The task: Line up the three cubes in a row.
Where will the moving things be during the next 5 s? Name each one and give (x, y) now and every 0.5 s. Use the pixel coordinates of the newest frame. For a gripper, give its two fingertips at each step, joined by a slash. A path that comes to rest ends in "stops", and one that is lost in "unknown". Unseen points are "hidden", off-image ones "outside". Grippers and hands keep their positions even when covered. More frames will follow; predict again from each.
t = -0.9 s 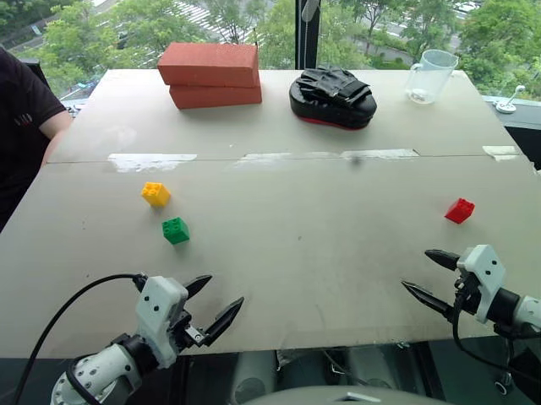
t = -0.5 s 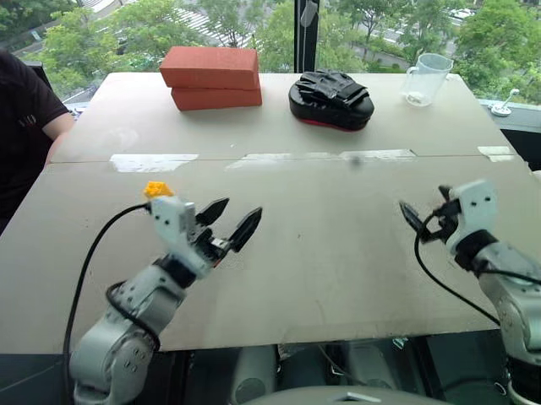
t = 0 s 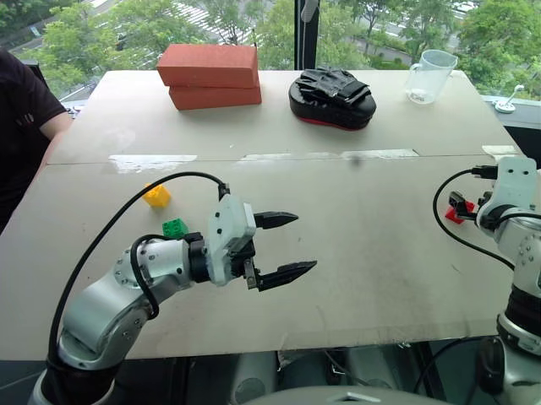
red toy cube: (460, 211) (459, 208) (387, 206) (350, 210) (345, 214) (344, 214) (348, 214) stops
green toy cube: (176, 231) (176, 231) (170, 234) (172, 233) (172, 234) (170, 235) (175, 231) (175, 231) (233, 210) (280, 215) (297, 217)
left gripper: (299, 217)/(318, 262) (302, 219)/(321, 265) (274, 229)/(295, 271) (256, 240)/(278, 282) (252, 244)/(273, 288) (249, 244)/(271, 287) (167, 223)/(207, 229) (159, 222)/(186, 218) (228, 198)/(244, 205) (285, 204)/(291, 218) (304, 205)/(307, 222)
right gripper: (489, 192)/(452, 195) (471, 202)/(448, 208) (388, 198)/(382, 215) (349, 200)/(350, 222) (344, 202)/(346, 225) (340, 201)/(348, 232) (350, 182)/(350, 224) (355, 181)/(354, 233) (373, 185)/(365, 234) (400, 197)/(384, 242) (409, 206)/(393, 251)

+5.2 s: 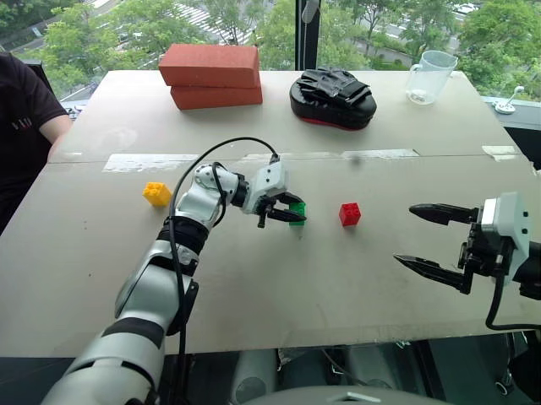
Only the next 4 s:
yellow toy cube: (156, 194) (156, 194) (156, 194) hidden (156, 194) (196, 206) (249, 221) (249, 218) (247, 217)
left gripper: (303, 202)/(307, 219) (303, 205)/(306, 221) (302, 198)/(304, 231) (190, 157)/(224, 167) (148, 179)/(185, 183) (190, 194)/(209, 204) (249, 207)/(257, 225) stops
right gripper: (408, 208)/(393, 255) (407, 205)/(394, 252) (407, 206)/(394, 253) (381, 194)/(367, 244) (373, 198)/(363, 247) (378, 200)/(366, 249) (381, 201)/(369, 251) (379, 207)/(366, 258) (380, 208)/(367, 259)

